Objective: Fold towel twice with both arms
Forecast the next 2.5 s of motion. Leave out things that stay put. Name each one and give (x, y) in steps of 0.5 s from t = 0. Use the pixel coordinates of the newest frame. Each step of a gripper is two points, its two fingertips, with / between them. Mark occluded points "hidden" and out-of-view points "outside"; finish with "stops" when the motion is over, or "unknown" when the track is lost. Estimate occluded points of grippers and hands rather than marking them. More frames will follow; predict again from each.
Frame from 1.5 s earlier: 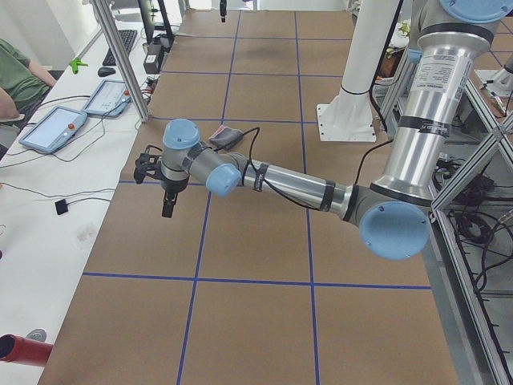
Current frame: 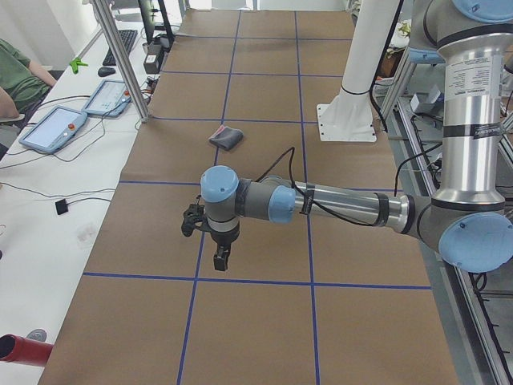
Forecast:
robot's left gripper: (224, 268)/(231, 241) (235, 282)/(241, 255) stops

